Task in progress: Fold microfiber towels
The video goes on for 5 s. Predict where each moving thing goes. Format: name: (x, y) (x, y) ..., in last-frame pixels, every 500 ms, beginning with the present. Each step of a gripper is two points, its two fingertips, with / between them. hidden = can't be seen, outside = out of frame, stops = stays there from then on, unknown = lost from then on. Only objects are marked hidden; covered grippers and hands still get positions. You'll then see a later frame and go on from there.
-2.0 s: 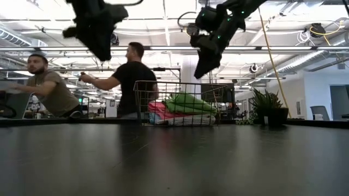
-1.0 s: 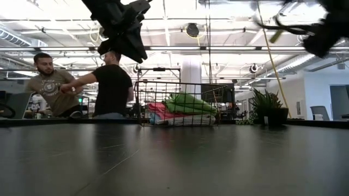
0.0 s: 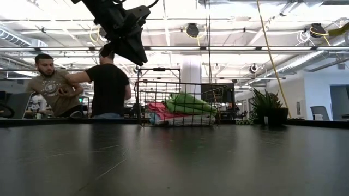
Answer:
teal microfiber towel: hidden hidden hidden hidden hidden (346, 122) (319, 108) (286, 119) (258, 114) (250, 114) (250, 114)
left gripper: (141, 66)/(147, 62) (144, 63)/(150, 58) (145, 62)/(151, 58) (145, 62)/(151, 58) (145, 62)/(151, 58) (156, 57)/(162, 50) (171, 85)/(178, 78) (186, 67)/(192, 59) (184, 76)/(190, 71) (184, 101)/(191, 97) (189, 104)/(195, 100)
right gripper: outside outside outside outside outside outside (323, 72)/(318, 69) (278, 91)/(274, 86) (247, 80)/(244, 75) (243, 77)/(240, 73) (243, 77)/(240, 73)

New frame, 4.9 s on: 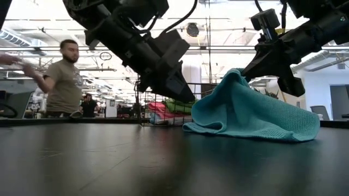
teal microfiber towel: (250, 114) (249, 113) (245, 112) (224, 102) (203, 92) (219, 99) (224, 101) stops
left gripper: (187, 103)/(195, 99) (195, 109)/(198, 106) (194, 110)/(196, 107) (184, 73)/(186, 71) (174, 36)/(176, 34) outside outside (158, 114)/(163, 111) (160, 120)/(167, 117) (159, 126)/(166, 123) (163, 125)/(172, 122)
right gripper: (243, 77)/(240, 73) (242, 76)/(239, 72) (240, 75)/(238, 71) (239, 68)/(237, 64) (238, 62)/(235, 58) (236, 59)/(234, 55) stops

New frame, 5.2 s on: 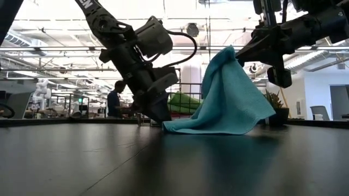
teal microfiber towel: (226, 101) (221, 101) (216, 103) (210, 101) (210, 105) (212, 106) (211, 106) (205, 98) (199, 90) (208, 100) (217, 109)
left gripper: (164, 125)/(171, 122) (165, 86)/(167, 84) (165, 62)/(167, 60) (175, 37)/(178, 34) (172, 44)/(174, 41) (171, 46)/(173, 44) (171, 46)/(173, 44) (167, 32)/(169, 29) (157, 16)/(160, 13) (150, 30)/(153, 27) (143, 45)/(147, 42)
right gripper: (237, 59)/(235, 55) (238, 58)/(236, 54) (245, 68)/(242, 63) (269, 99)/(265, 92) (274, 106)/(269, 98) (278, 105)/(271, 96) (277, 102)/(269, 95) (268, 89)/(262, 84) (260, 75)/(256, 70) (271, 85)/(266, 78) (281, 94)/(276, 87)

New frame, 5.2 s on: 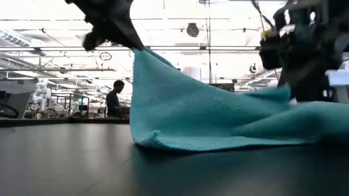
teal microfiber towel: (221, 113) (234, 120) (248, 126) (249, 126) (249, 126) (254, 126) (256, 127) (253, 128) (252, 128) (232, 132) (218, 134)
left gripper: (141, 51)/(144, 48) (145, 69)/(150, 67) (149, 88)/(156, 85) (154, 108)/(155, 105) (159, 132)/(148, 129) (163, 137)/(143, 130) (163, 137)/(143, 130) (163, 137)/(143, 130) (162, 137)/(142, 130) (137, 141)/(116, 132) (121, 144)/(98, 134)
right gripper: (286, 98)/(280, 90) (285, 110)/(277, 104) (284, 121)/(275, 118) (284, 121)/(275, 118) (284, 121)/(275, 118) (295, 119)/(284, 115) (302, 110)/(294, 108) (284, 106)/(280, 102) (283, 100)/(280, 98) (292, 90)/(277, 85) (295, 89)/(277, 84)

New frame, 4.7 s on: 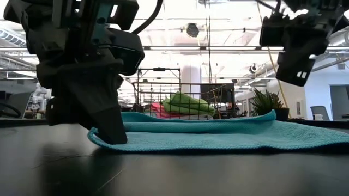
teal microfiber towel: (218, 134) (218, 134) (218, 134) (218, 134) (218, 134) (218, 134) (218, 134) (218, 134) (217, 134) (214, 134) (210, 137)
left gripper: (121, 144)/(98, 134) (121, 144)/(98, 134) (121, 144)/(98, 134) (121, 144)/(98, 134) (121, 144)/(98, 134) (121, 144)/(98, 134) (121, 144)/(98, 134) (121, 144)/(98, 134) (121, 144)/(98, 134) (121, 144)/(99, 134) (115, 146)/(91, 136)
right gripper: (300, 86)/(278, 78) (292, 91)/(276, 88) (283, 97)/(274, 97) (287, 106)/(271, 106) (283, 108)/(265, 109) (272, 110)/(257, 109) (272, 117)/(258, 113) (279, 122)/(262, 118) (248, 117)/(241, 114) (241, 118)/(238, 115) (242, 113)/(238, 109)

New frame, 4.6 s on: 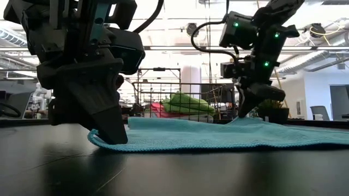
teal microfiber towel: (214, 134) (210, 137) (205, 139) (203, 137) stops
left gripper: (122, 144)/(99, 134) (113, 146)/(89, 136) (99, 146)/(77, 135) (86, 129)/(75, 124) (88, 111)/(84, 107) (108, 115)/(104, 112) (129, 119)/(124, 116) (139, 124)/(133, 123) (140, 126)/(132, 126) stops
right gripper: (242, 118)/(238, 116) (243, 111)/(238, 107) (241, 100)/(237, 95) (239, 92)/(235, 89) (239, 93)/(236, 90) (245, 102)/(240, 99) (250, 111)/(245, 107) (253, 118)/(248, 112) (261, 124)/(254, 118) (263, 126)/(254, 123) (261, 127)/(250, 124)

